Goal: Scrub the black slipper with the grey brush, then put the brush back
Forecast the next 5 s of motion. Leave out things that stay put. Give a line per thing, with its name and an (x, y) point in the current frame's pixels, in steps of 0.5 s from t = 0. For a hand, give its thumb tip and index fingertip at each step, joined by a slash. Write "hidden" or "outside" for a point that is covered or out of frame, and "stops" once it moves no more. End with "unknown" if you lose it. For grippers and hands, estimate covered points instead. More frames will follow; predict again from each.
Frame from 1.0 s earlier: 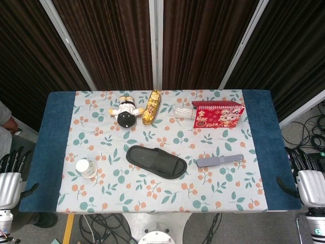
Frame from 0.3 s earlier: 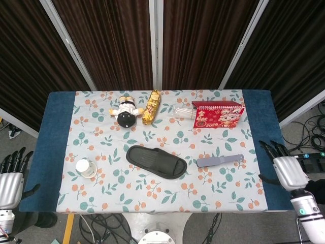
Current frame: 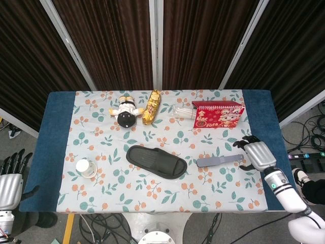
grey brush: (219, 161) (219, 161) (219, 161) (219, 161) (219, 160) (217, 159) (216, 159) (210, 153) (199, 148) (198, 147) (197, 150)
left robot hand: (39, 186)/(31, 153) (38, 187)/(31, 153) (38, 186)/(31, 153) (37, 186)/(29, 154) (36, 187)/(27, 154) (35, 187)/(26, 155) (40, 176)/(35, 149) (70, 167)/(72, 139) (113, 167)/(128, 138) (135, 167)/(155, 143) (138, 168)/(156, 145)
right robot hand: (240, 167)/(233, 145) (232, 167)/(225, 150) (230, 168)/(225, 155) (227, 168)/(224, 155) (224, 168)/(223, 156) (222, 164)/(222, 155) (223, 162)/(222, 154) (218, 156)/(216, 149) (208, 151)/(205, 143) (207, 149)/(204, 142) (205, 152)/(202, 145)

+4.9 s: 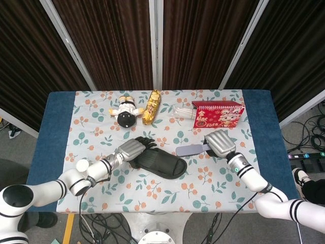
grey brush: (199, 149) (188, 155) (177, 154) (179, 153) (175, 158) (178, 163) (177, 163) (178, 156) (180, 166) (201, 155) (208, 149)
left robot hand: (138, 168)/(157, 145) (139, 167)/(154, 148) (139, 167)/(154, 148) (139, 168)/(155, 148) (139, 167)/(154, 148) (139, 168)/(154, 148) (139, 168)/(154, 148) (140, 168)/(155, 148) (140, 168)/(154, 148) (138, 165)/(156, 141) (123, 157)/(135, 127)
right robot hand: (207, 151)/(204, 144) (197, 157)/(193, 149) (186, 155)/(181, 149) (187, 155)/(183, 148) (185, 159)/(180, 152) (187, 163)/(182, 156) (187, 162)/(181, 156) (187, 156)/(182, 150) (189, 165)/(184, 158) (209, 157)/(205, 150) (215, 152)/(212, 144)

